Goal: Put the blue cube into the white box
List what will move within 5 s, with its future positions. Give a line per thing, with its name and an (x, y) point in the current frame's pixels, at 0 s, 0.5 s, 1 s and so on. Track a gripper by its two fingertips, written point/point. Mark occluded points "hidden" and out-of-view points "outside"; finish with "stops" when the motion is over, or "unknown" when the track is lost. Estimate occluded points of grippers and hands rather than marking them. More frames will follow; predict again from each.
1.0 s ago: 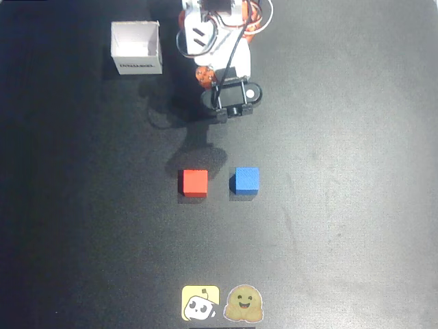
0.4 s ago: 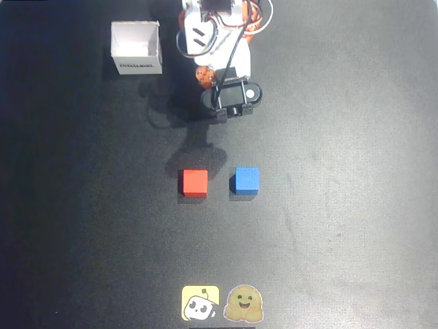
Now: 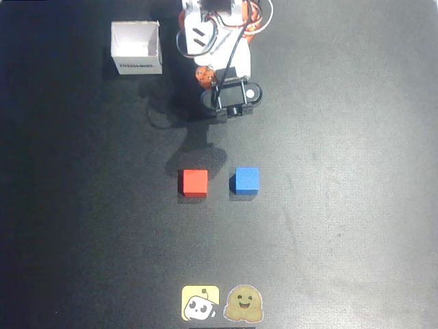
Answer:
blue cube: (247, 180) (247, 180) (247, 180) (247, 180) (247, 180) hidden (247, 180) (249, 180) (210, 142) (181, 105) (157, 71)
gripper: (222, 118)/(222, 118) (222, 118)/(222, 118) (222, 118)/(222, 118) (222, 118)/(222, 118) (228, 124)/(228, 124) (252, 181)/(249, 165) (261, 197)/(257, 178) (260, 201)/(259, 189) (223, 165)/(228, 153) (115, 74)/(128, 69) (108, 44)/(122, 41)

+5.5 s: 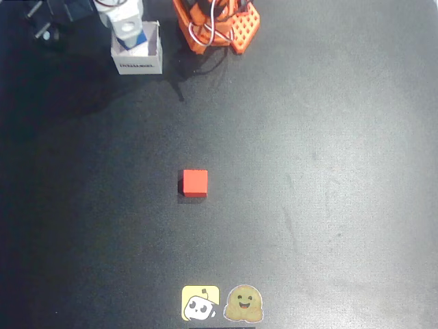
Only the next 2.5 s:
gripper: (111, 44)/(129, 39) (100, 48)/(102, 47) (179, 127)/(179, 127) (218, 112)/(218, 112) (221, 132)/(221, 132) (222, 136)/(222, 136)

